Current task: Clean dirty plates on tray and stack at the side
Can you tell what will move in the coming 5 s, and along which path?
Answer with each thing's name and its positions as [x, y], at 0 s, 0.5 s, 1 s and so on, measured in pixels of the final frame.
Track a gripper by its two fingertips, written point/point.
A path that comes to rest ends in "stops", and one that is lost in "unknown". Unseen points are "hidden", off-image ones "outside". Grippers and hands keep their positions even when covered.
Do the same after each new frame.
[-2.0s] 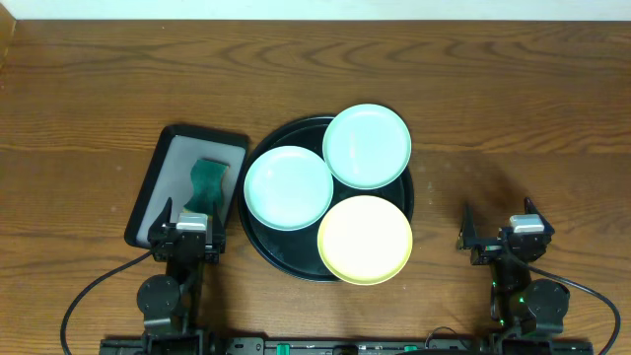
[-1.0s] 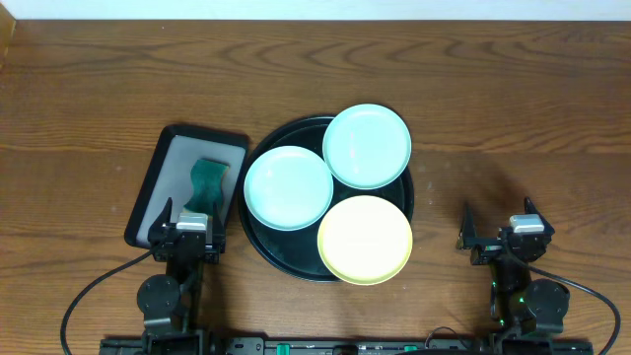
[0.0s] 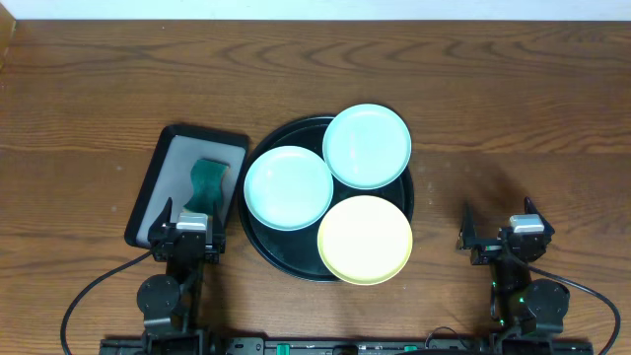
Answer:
robot's left gripper: [175, 200]/[215, 203] [175, 200]/[215, 203] [175, 200]/[215, 203] [175, 200]/[215, 203] [182, 202]/[222, 205] [167, 180]/[209, 183] [175, 154]/[214, 153] [180, 153]/[216, 150] [163, 157]/[201, 148] [163, 158]/[201, 149] [183, 160]/[216, 155]
robot's right gripper: [466, 203]/[523, 199] [466, 203]/[523, 199] [466, 203]/[523, 199] [466, 202]/[522, 198] [452, 197]/[507, 184] [443, 134]/[491, 119] [429, 108]/[468, 104] [367, 116]/[397, 116] [329, 170]/[342, 170] [329, 184]/[340, 184] [332, 186]/[332, 186]

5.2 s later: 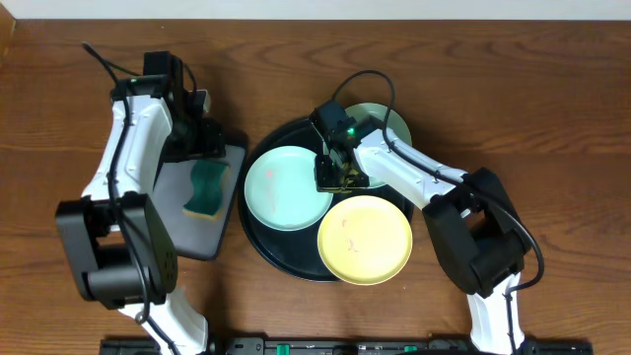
green and yellow sponge: [206, 188] [206, 188] [209, 177] stops
black rectangular tray: [187, 192] [187, 192] [189, 181] stops
robot's left gripper: [193, 156]/[224, 153] [205, 151]/[231, 149] [202, 128]/[228, 127] [184, 127]/[211, 126] [158, 134]/[185, 131] [162, 143]/[190, 138] [173, 167]/[197, 160] [187, 178]/[209, 172] [196, 169]/[217, 167] [199, 175]/[219, 172] [211, 177]/[214, 177]

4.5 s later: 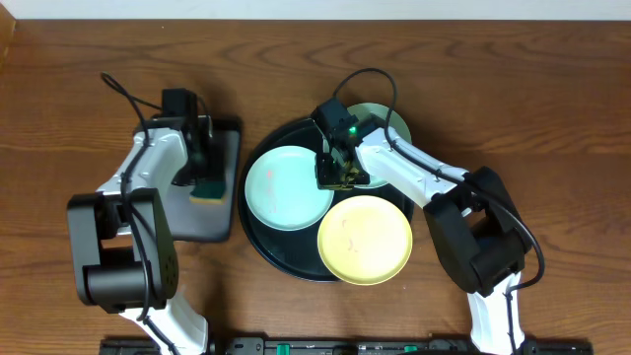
green and yellow sponge: [208, 175] [210, 175] [219, 167] [228, 159] [246, 167] [264, 177] [275, 186] [268, 191] [268, 185] [270, 178] [272, 173]
robot's left gripper: [200, 176]/[221, 173] [211, 177]/[214, 177] [206, 165]/[209, 164] [224, 159]/[227, 158] [263, 180]/[266, 179] [268, 190]/[271, 189] [282, 177]/[284, 176] [268, 194]/[271, 194] [287, 178]/[290, 177] [271, 194]/[274, 193] [269, 173]/[271, 172]

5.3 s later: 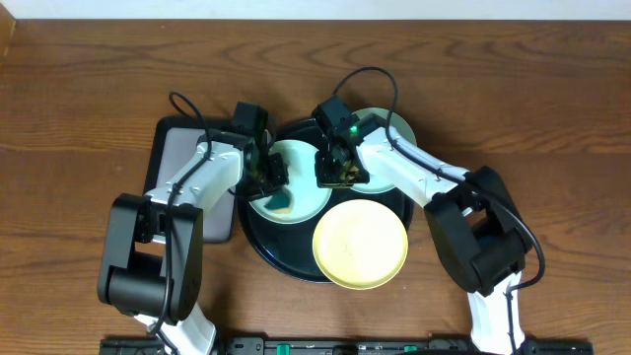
green and yellow sponge: [276, 185] [274, 181] [273, 177] [270, 172] [267, 168] [244, 161] [185, 163] stops
mint green plate: [288, 181] [288, 183] [288, 184] [288, 184] [288, 184] [288, 184] [289, 182] [300, 168] [302, 159] [305, 150] [319, 137]
yellow plate: [360, 245] [363, 242] [366, 240] [369, 238] [371, 235] stops
robot's left gripper: [280, 189]/[283, 188] [269, 177]/[272, 176] [274, 184]/[277, 184] [261, 185]/[263, 184] [278, 171]/[281, 171] [243, 165]/[245, 164] [183, 167]/[186, 165] stops
robot's right gripper: [331, 181]/[331, 181] [331, 181]/[331, 181] [332, 182]/[332, 182] [331, 181]/[331, 181] [331, 182]/[331, 182] [331, 182]/[331, 182] [333, 181]/[333, 181] [339, 153]/[339, 153] [341, 130]/[341, 130] [347, 119]/[347, 119] [353, 116]/[353, 116]

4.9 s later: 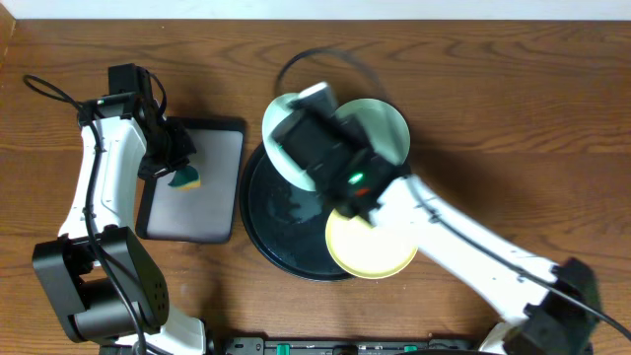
mint green plate: [307, 142] [396, 105] [455, 130] [478, 156] [466, 173] [470, 181] stops
yellow plate: [373, 234] [373, 234] [373, 234] [373, 234] [373, 234] [373, 234] [373, 234] [373, 234] [370, 234] [358, 229] [319, 210]
robot's right gripper: [342, 122]/[342, 122] [453, 106]/[453, 106] [506, 143]/[506, 143] [522, 172]/[522, 172] [511, 184]/[511, 184] [504, 188]/[521, 195] [470, 154]/[493, 160] [418, 211]/[439, 212] [408, 223]/[418, 223] [407, 223]/[407, 223] [354, 192]/[354, 192]

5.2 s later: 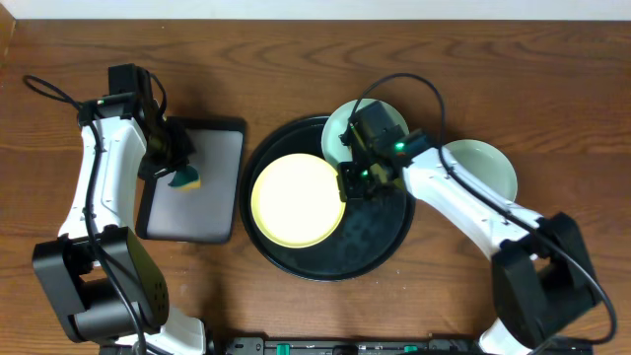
green and yellow sponge: [182, 162] [195, 162] [218, 161] [230, 169] [247, 182] [264, 194] [272, 199] [272, 203] [279, 206] [285, 207] [290, 208]
robot's left gripper: [180, 164]/[183, 163] [191, 165]/[194, 164] [213, 162]/[216, 160] [248, 178]/[251, 177] [283, 206]/[286, 205] [268, 197]/[271, 197] [281, 205]/[283, 205] [262, 208]/[265, 208] [281, 209]/[284, 209] [283, 228]/[286, 229] [283, 205]/[285, 205]
robot's right gripper: [342, 193]/[342, 193] [339, 202]/[339, 202] [337, 206]/[338, 206] stops

